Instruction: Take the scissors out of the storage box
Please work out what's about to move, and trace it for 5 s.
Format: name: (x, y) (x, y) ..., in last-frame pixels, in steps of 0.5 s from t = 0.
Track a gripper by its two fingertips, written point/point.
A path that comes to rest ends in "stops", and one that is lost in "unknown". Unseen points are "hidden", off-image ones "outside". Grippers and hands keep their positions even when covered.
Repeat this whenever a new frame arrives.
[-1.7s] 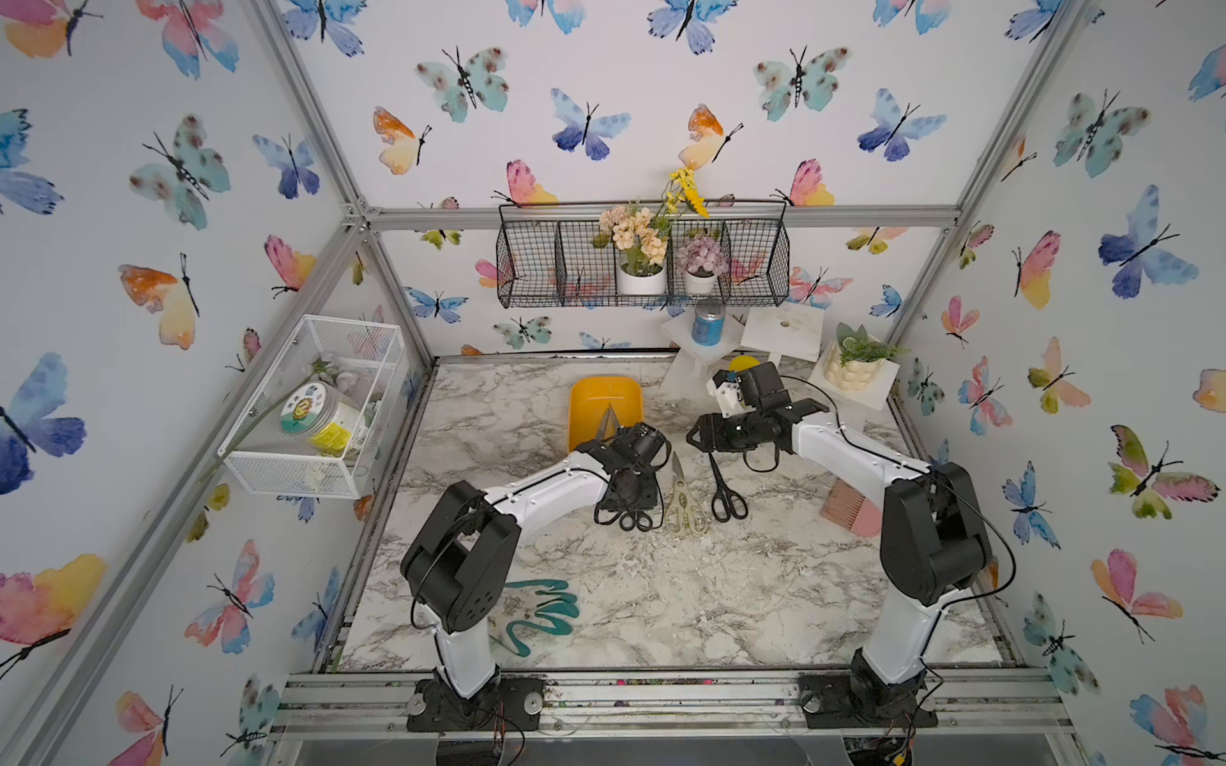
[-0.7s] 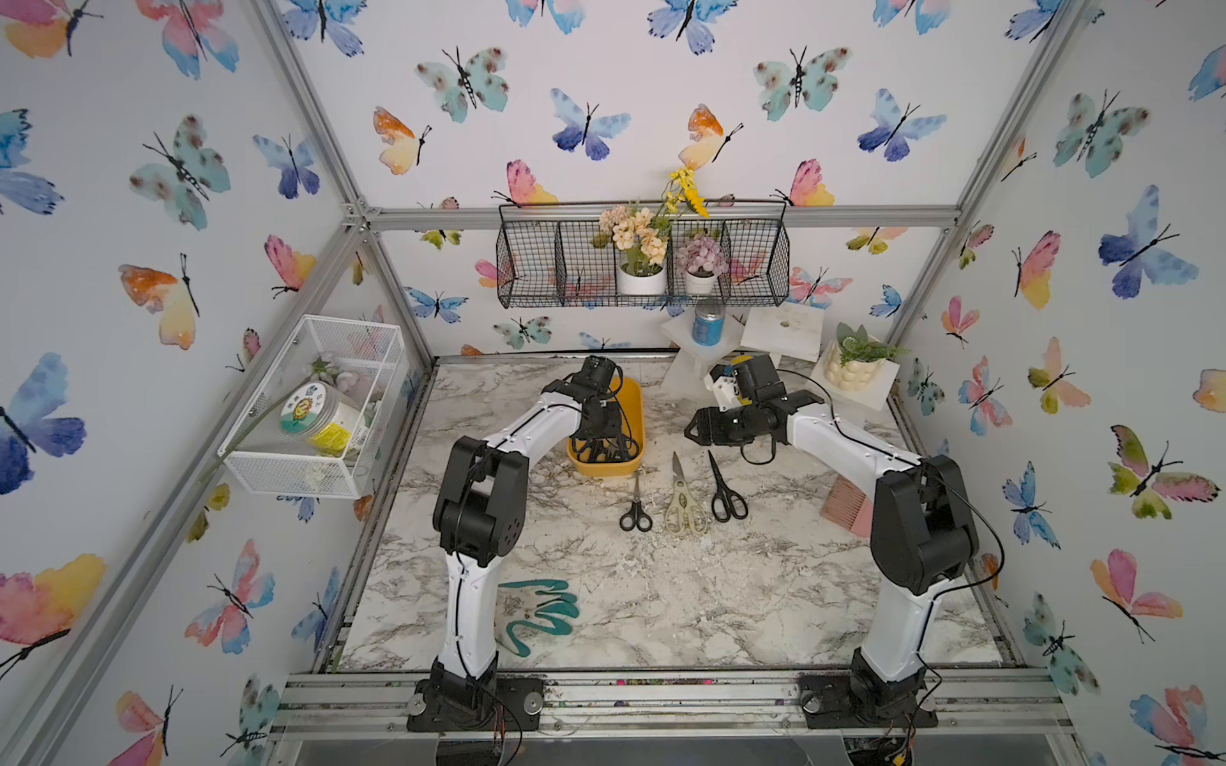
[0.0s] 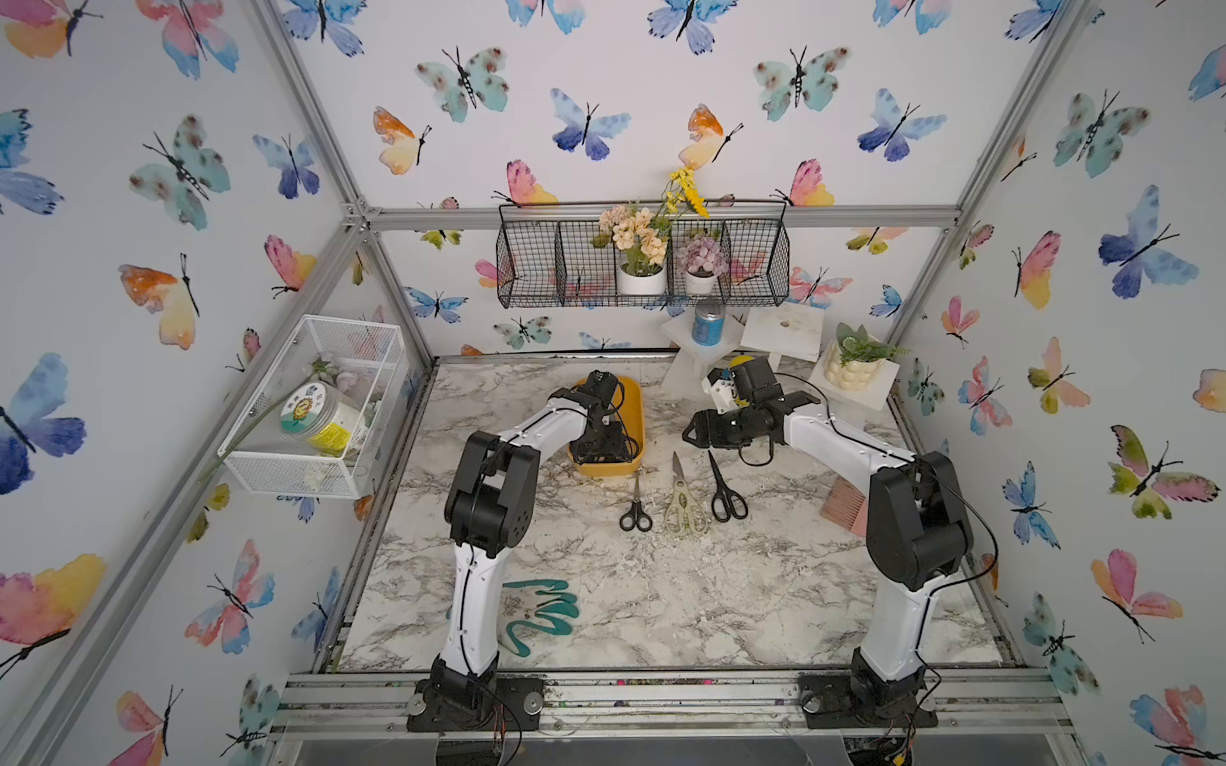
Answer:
left gripper: (603, 448)/(615, 448) (602, 442)/(612, 442) (600, 435)/(609, 435) (605, 442)/(618, 442) (606, 446)/(618, 446) (608, 446)/(616, 446) (607, 438)/(613, 438) (597, 439)/(603, 439) (591, 481)/(597, 481) (592, 525)/(597, 525) (595, 529)/(601, 529)

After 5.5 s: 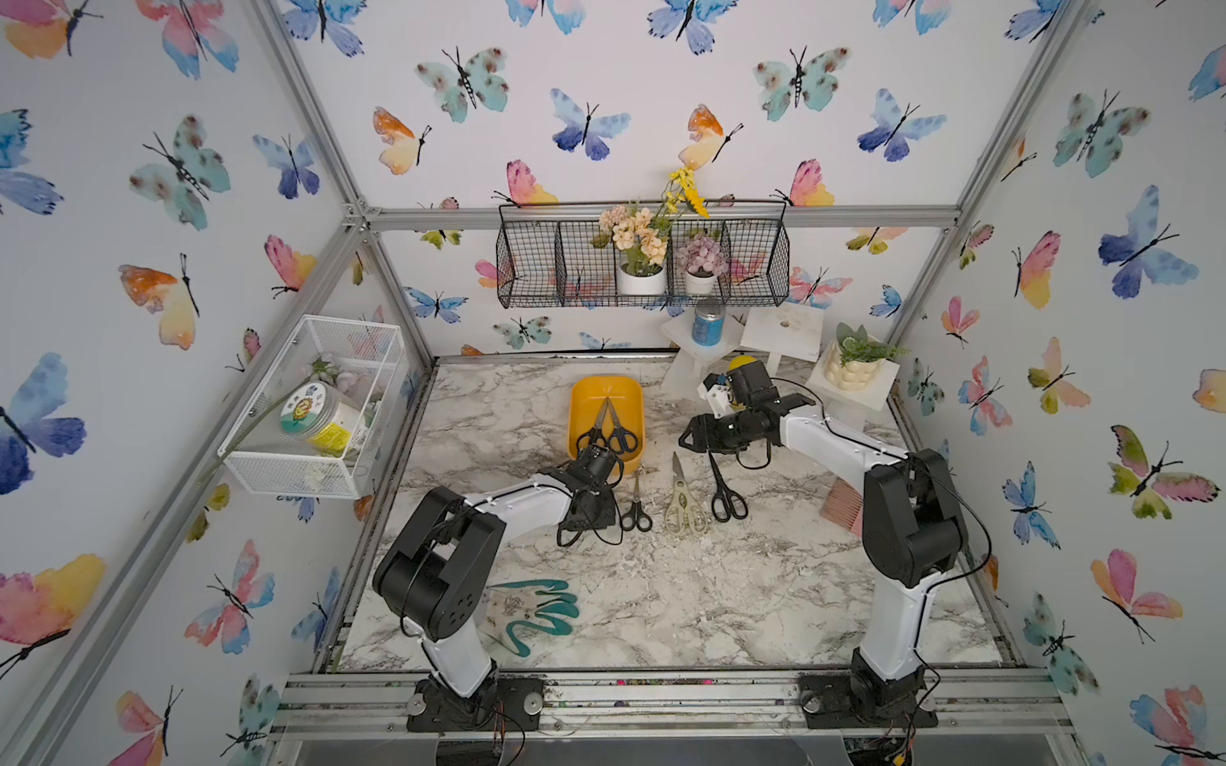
left gripper: (598, 515)/(603, 515) (597, 513)/(605, 513) (595, 509)/(608, 509) (597, 469)/(612, 469) (593, 431)/(608, 431) (588, 434)/(603, 434) (591, 440)/(602, 440) (591, 438)/(598, 438) (587, 421)/(593, 421) (579, 416)/(584, 416) (566, 439)/(572, 439)

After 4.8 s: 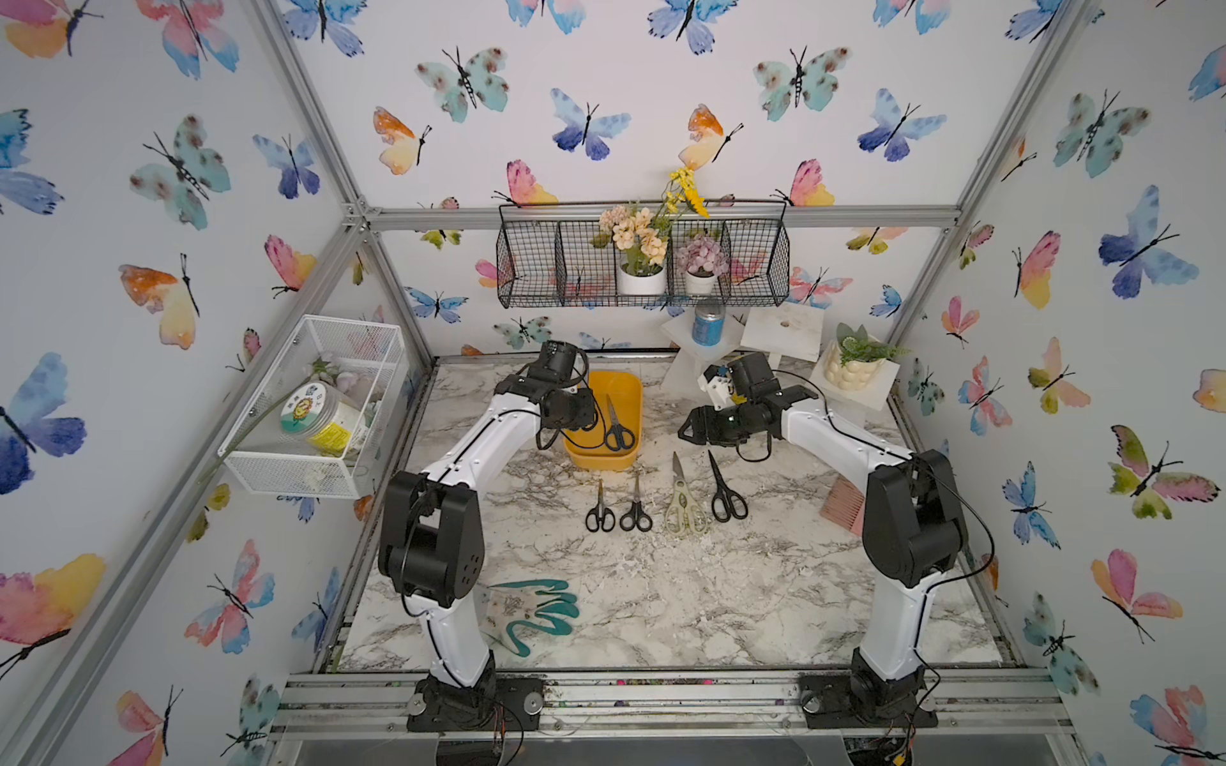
left gripper: (573, 417)/(579, 417) (558, 464)/(564, 464) (554, 501)/(559, 501) (554, 511)/(560, 511) (555, 511)/(562, 511) (553, 498)/(569, 498) (564, 448)/(582, 448) (588, 432)/(606, 432) (600, 437)/(615, 437) stops

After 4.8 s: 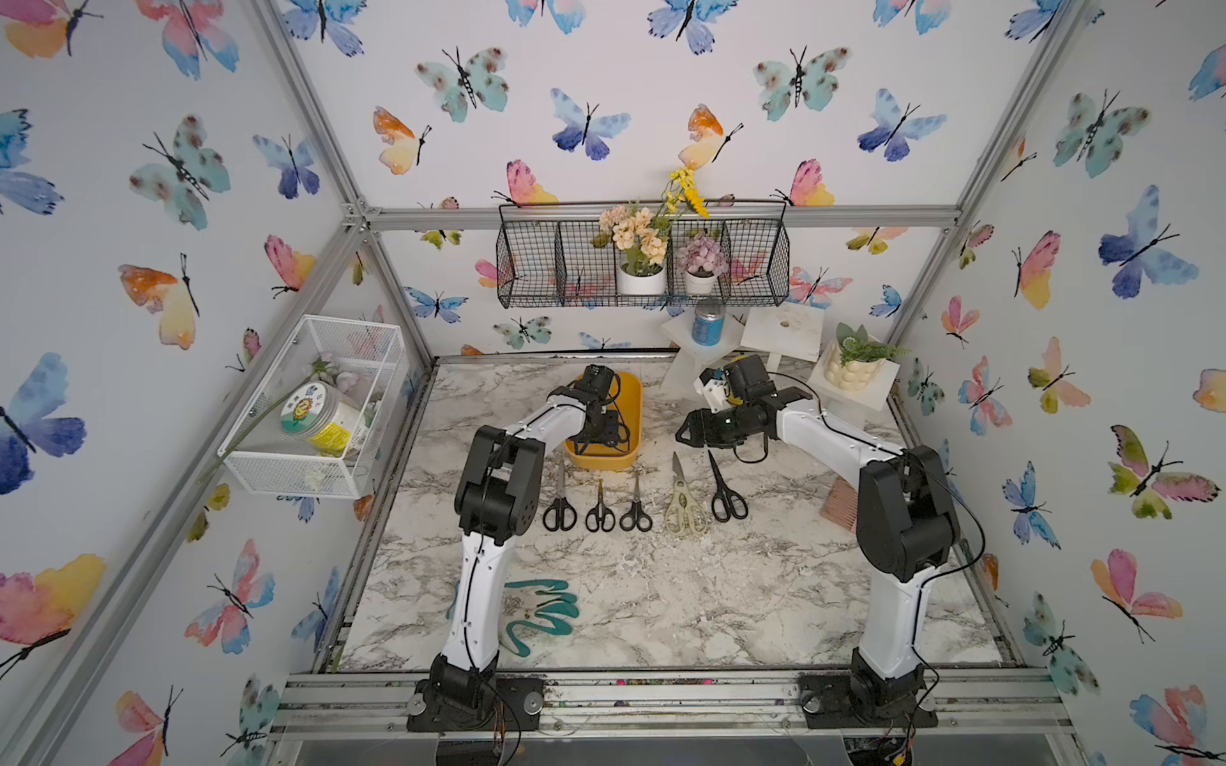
blue-handled scissors: (613, 425) (611, 421) (600, 408) (551, 446) (519, 479) (515, 492) (513, 496) (513, 498) (513, 498) (513, 498) hidden
left gripper: (607, 435)/(613, 435) (605, 429)/(611, 429) (592, 419)/(598, 419) (546, 458)/(552, 458) (517, 489)/(523, 489) (513, 501)/(519, 501) (513, 507)/(518, 507) (512, 508)/(521, 508) (511, 502)/(525, 502) (513, 499)/(528, 499) (510, 509)/(524, 509)

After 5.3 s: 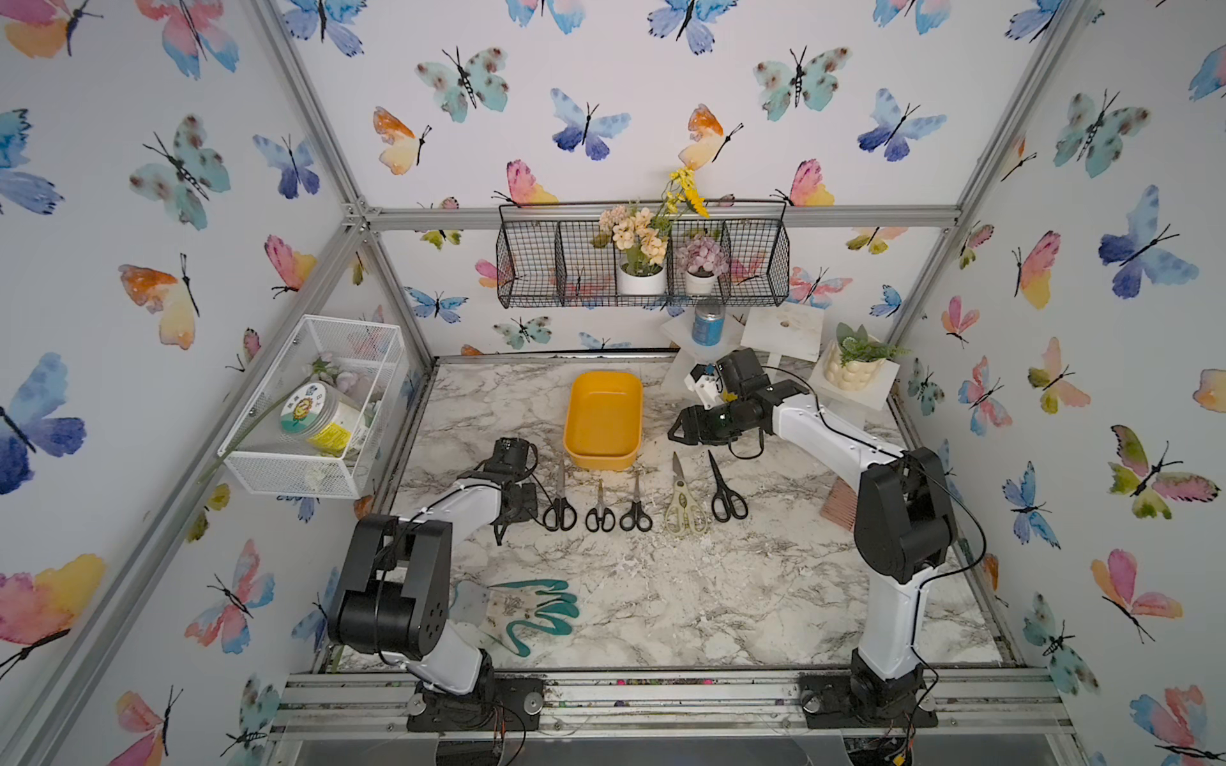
left gripper: (511, 509)/(523, 509) (511, 510)/(522, 510) (510, 511)/(521, 511) (509, 499)/(523, 499) (523, 459)/(542, 459) (539, 426)/(560, 426) (538, 428)/(559, 428) (536, 434)/(557, 434) stops
right gripper: (667, 435)/(680, 444) (667, 435)/(680, 444) (667, 435)/(680, 444) (666, 435)/(679, 444) (666, 429)/(679, 440) (675, 426)/(688, 441) (670, 478)/(683, 493) (667, 522)/(679, 534) (674, 523)/(683, 534) (671, 522)/(678, 531) (662, 504)/(670, 516)

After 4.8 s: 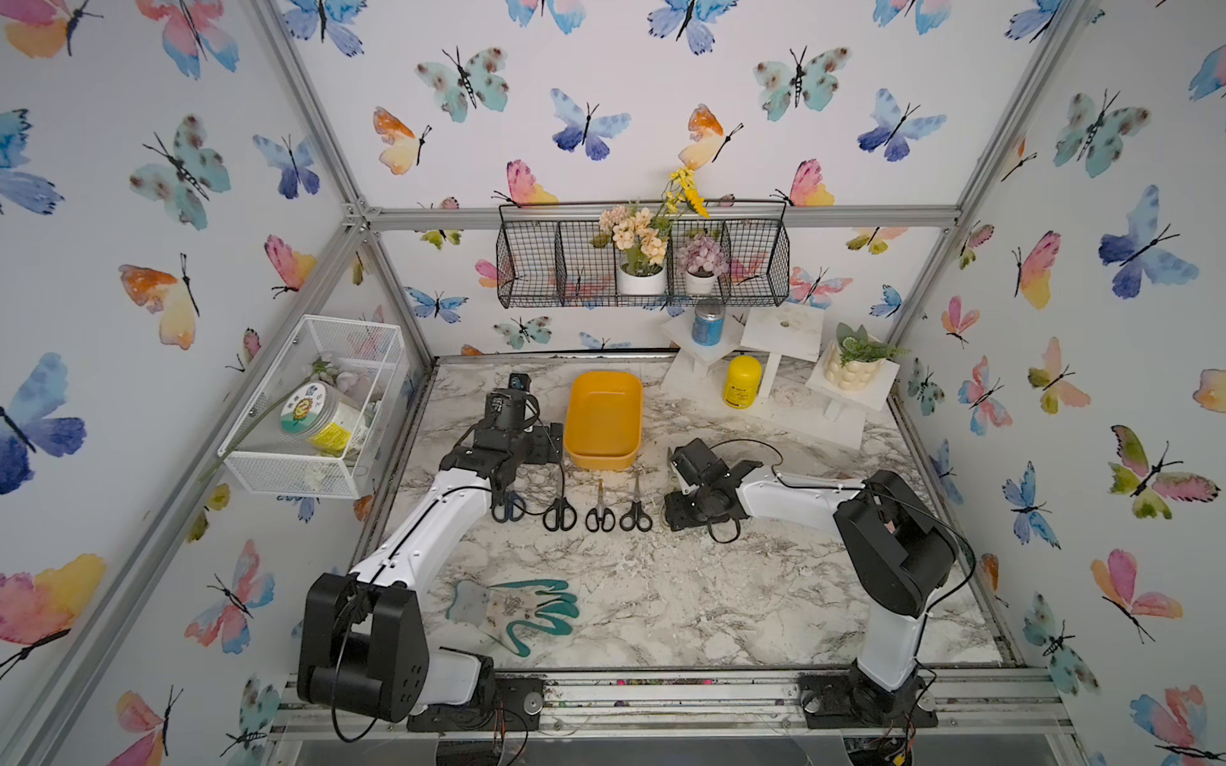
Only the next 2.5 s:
left gripper: (536, 439)/(557, 439) (536, 439)/(557, 439) (501, 455)/(521, 451) (490, 481)/(511, 476) (492, 481)/(513, 475) (502, 481)/(522, 475)
right gripper: (667, 519)/(674, 529) (655, 481)/(663, 498) (754, 447)/(769, 453) (812, 472)/(828, 481) stops

